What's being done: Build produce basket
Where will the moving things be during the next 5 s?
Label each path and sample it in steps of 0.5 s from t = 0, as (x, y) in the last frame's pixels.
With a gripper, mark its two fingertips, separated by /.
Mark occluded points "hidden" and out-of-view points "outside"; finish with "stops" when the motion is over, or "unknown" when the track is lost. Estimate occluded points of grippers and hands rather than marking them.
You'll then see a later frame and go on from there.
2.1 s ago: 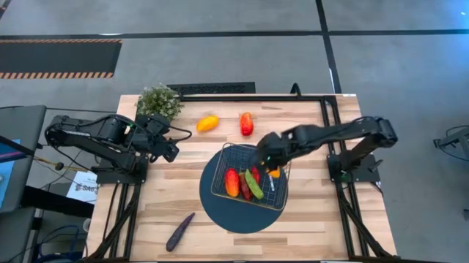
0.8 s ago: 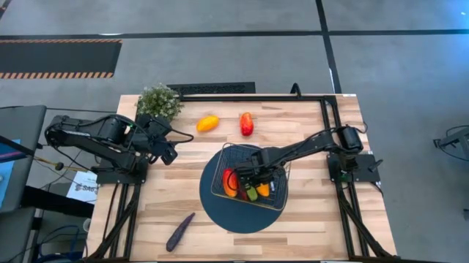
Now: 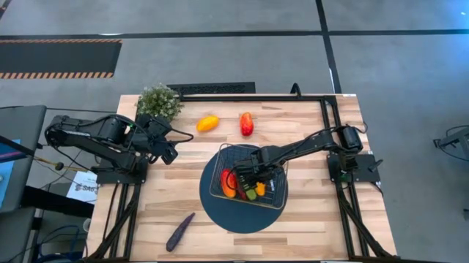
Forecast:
purple eggplant: (180, 232) (180, 232) (180, 232) (180, 232) (180, 232) (180, 232) (185, 221) (192, 206) (199, 191) (219, 182) (241, 174)
robot's left gripper: (170, 131)/(178, 141) (170, 131)/(178, 141) (179, 137)/(186, 148) (170, 165)/(177, 174) (170, 205)/(178, 213) (178, 221)/(185, 230) (180, 233)/(186, 242) (181, 234)/(182, 236) (198, 185)/(199, 187) (237, 154)/(237, 157) (249, 170)/(250, 172)
robot's right gripper: (253, 186)/(263, 181) (250, 183)/(259, 177) (258, 157)/(266, 149) (264, 142)/(271, 133) (267, 133)/(272, 123) (267, 133)/(272, 123) (266, 137)/(272, 127) (266, 142)/(271, 133) (274, 125)/(276, 122) (296, 105)/(296, 105) (298, 101)/(299, 101)

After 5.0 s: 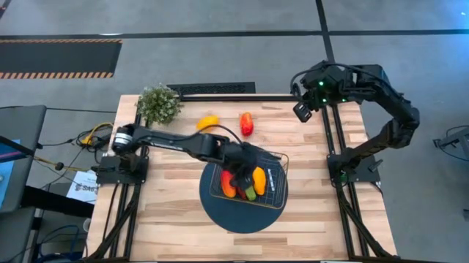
robot's left gripper: (249, 170)/(250, 172) (245, 176)/(246, 177) (241, 180)/(242, 182) (241, 177)/(244, 183) (242, 165)/(245, 175) (213, 129)/(218, 140) (188, 113)/(193, 123) (167, 110)/(174, 119) (159, 109)/(166, 117) stops
robot's right gripper: (298, 101)/(299, 101) (292, 103)/(292, 103) (291, 103)/(291, 103) (291, 103)/(291, 103) (291, 104)/(292, 103) (285, 104)/(285, 104) (284, 107)/(289, 102) (261, 108)/(270, 102) (245, 114)/(254, 110) (242, 113)/(252, 110) (244, 110)/(255, 106)

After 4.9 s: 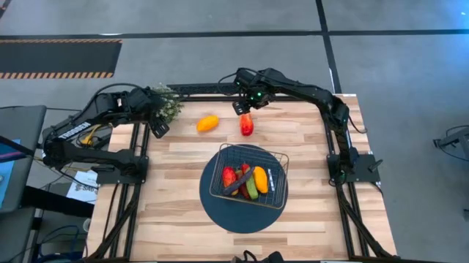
red-orange mango: (246, 124) (246, 124) (246, 124) (246, 124) (246, 124) (246, 124) (240, 123) (236, 124) stops
robot's right gripper: (244, 112)/(254, 108) (243, 111)/(254, 108) (243, 122)/(254, 120) (240, 127)/(251, 124) (243, 126)/(249, 124) (246, 126)/(246, 125) (245, 123)/(245, 123) (236, 125)/(239, 124) (231, 129)/(243, 125) stops

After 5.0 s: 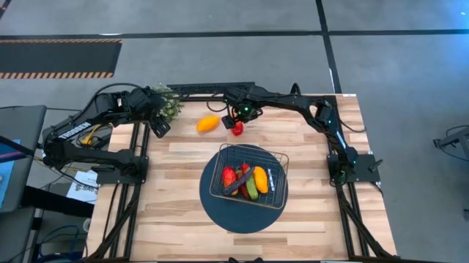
red-orange mango: (235, 124) (234, 124) (234, 123) (234, 121) (234, 122) (232, 116) (246, 138) (258, 171) (268, 185) (262, 184) (254, 182)
green cucumber: (251, 184) (251, 184) (251, 184) (251, 184) (251, 184) (251, 184) (251, 184) (251, 184) (257, 186) stops
robot's right gripper: (230, 127)/(244, 122) (227, 128)/(241, 123) (226, 128)/(240, 124) (229, 131)/(240, 127) (234, 131)/(242, 129) (232, 126)/(239, 122) (248, 146)/(256, 140) (258, 177)/(267, 171) (277, 192)/(286, 187) (259, 189)/(268, 183) (255, 190)/(264, 183)

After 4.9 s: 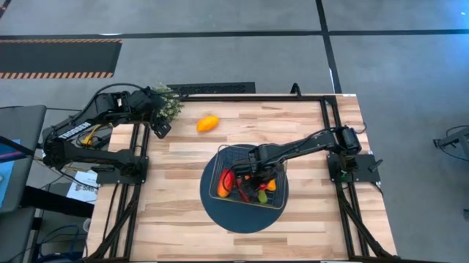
red-orange mango: (255, 182) (250, 183) (250, 186) (248, 187) (244, 183) (242, 181) (241, 179) stops
robot's right gripper: (257, 189)/(265, 182) (253, 189)/(262, 181) (253, 194)/(261, 186) (252, 194)/(261, 186) (246, 191)/(254, 181) (249, 189)/(256, 179) (240, 188)/(247, 178) (242, 187)/(250, 178) stops

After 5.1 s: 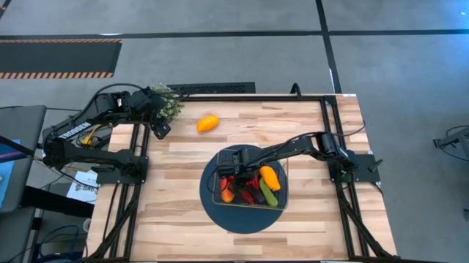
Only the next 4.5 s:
yellow mango: (270, 178) (266, 173) (262, 170) stops
robot's left gripper: (160, 112)/(166, 120) (159, 112)/(166, 120) (159, 112)/(166, 120) (159, 112)/(166, 120) (160, 112)/(166, 120) (160, 112)/(166, 120) (160, 111)/(167, 120) (162, 111)/(168, 119) (172, 110)/(178, 119) (192, 113)/(196, 123)
robot's right gripper: (243, 186)/(250, 177) (240, 187)/(248, 177) (231, 190)/(239, 181) (235, 190)/(242, 181) (236, 189)/(243, 182) (236, 190)/(245, 180) (238, 190)/(247, 179) (243, 186)/(252, 174) (245, 150)/(252, 141) (264, 109)/(268, 106)

